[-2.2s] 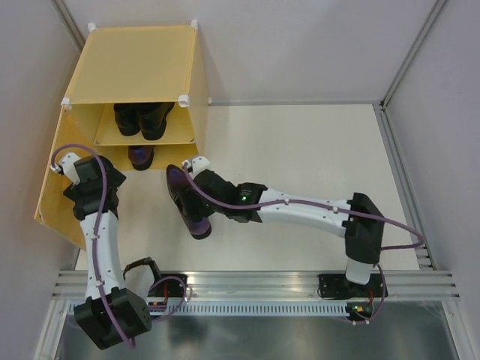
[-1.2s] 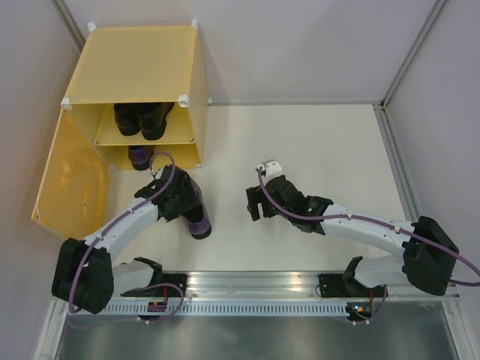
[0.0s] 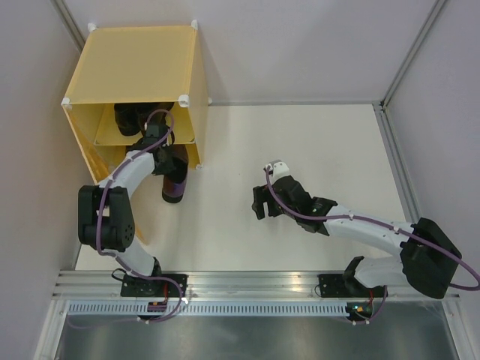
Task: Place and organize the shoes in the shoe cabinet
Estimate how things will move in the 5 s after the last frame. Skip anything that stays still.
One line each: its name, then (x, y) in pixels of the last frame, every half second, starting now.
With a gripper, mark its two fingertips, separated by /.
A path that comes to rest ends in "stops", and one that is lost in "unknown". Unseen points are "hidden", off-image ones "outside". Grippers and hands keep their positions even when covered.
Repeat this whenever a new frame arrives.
purple loafer shoe: (176, 170) (176, 169) (176, 169) (176, 169) (176, 168) (175, 161) (175, 157) stops
yellow cabinet door: (106, 178) (111, 177) (101, 181) (65, 184) (61, 187) (71, 185) (86, 183) (102, 180) (108, 178) stops
robot's left gripper: (166, 172)/(166, 172) (155, 165)/(170, 163) (120, 186)/(141, 175) (144, 201)/(165, 188) (166, 197)/(185, 189) (167, 181)/(173, 179) (167, 182)/(176, 179) (154, 170)/(174, 162) (156, 167)/(170, 161) (154, 171)/(175, 162) (162, 168)/(168, 165)

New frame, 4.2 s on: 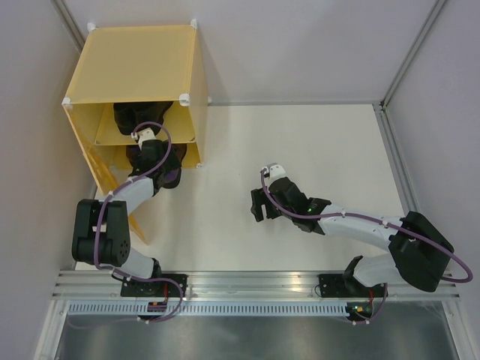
purple loafer shoe: (174, 157) (173, 157) (173, 156) (173, 155) (173, 155) (172, 155) (172, 153) (172, 150) stops
robot's left gripper: (153, 168)/(174, 160) (157, 170)/(175, 163) (161, 166)/(168, 163) (160, 159)/(167, 157) (150, 164)/(172, 155) (161, 175)/(176, 167) (162, 171)/(175, 165) (162, 163)/(176, 155) (162, 165)/(176, 157) (171, 172)/(178, 167) (165, 166)/(173, 161)

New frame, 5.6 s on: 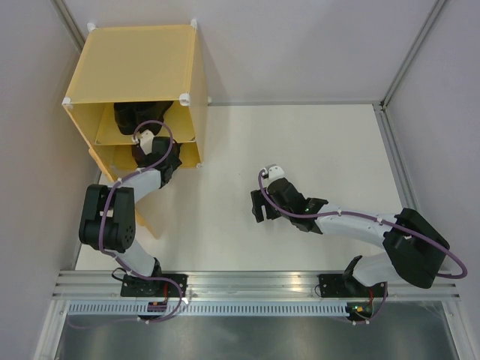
yellow cabinet door: (113, 176) (110, 177) (105, 179) (106, 179) (106, 179) (106, 179) (105, 180) (103, 180) (108, 178) (117, 172) (134, 153)
robot's left gripper: (163, 168)/(173, 160) (165, 170)/(174, 163) (156, 183)/(161, 175) (158, 177)/(162, 169) (158, 175)/(162, 166) (158, 173)/(163, 163) (158, 175)/(168, 157) (160, 162)/(177, 149) (109, 179)/(134, 168) (111, 193)/(137, 180) (142, 148)/(165, 139)
robot's right gripper: (253, 210)/(273, 202) (253, 210)/(272, 202) (253, 210)/(272, 202) (253, 210)/(272, 202) (254, 210)/(273, 202) (254, 210)/(273, 202) (255, 210)/(274, 202) (264, 192)/(287, 185) (293, 191)/(318, 187) (301, 198)/(326, 195) (299, 199)/(324, 196)

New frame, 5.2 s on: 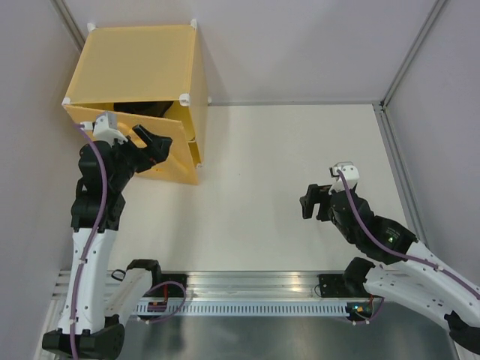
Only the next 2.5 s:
robot's left gripper: (147, 148)/(169, 139) (112, 193)/(138, 183) (83, 226)/(108, 209) (82, 229)/(107, 211) (82, 231)/(107, 213) (78, 233)/(103, 215)
robot's right gripper: (301, 198)/(326, 195) (317, 194)/(344, 193) (354, 189)/(381, 192) (363, 191)/(388, 194) stops

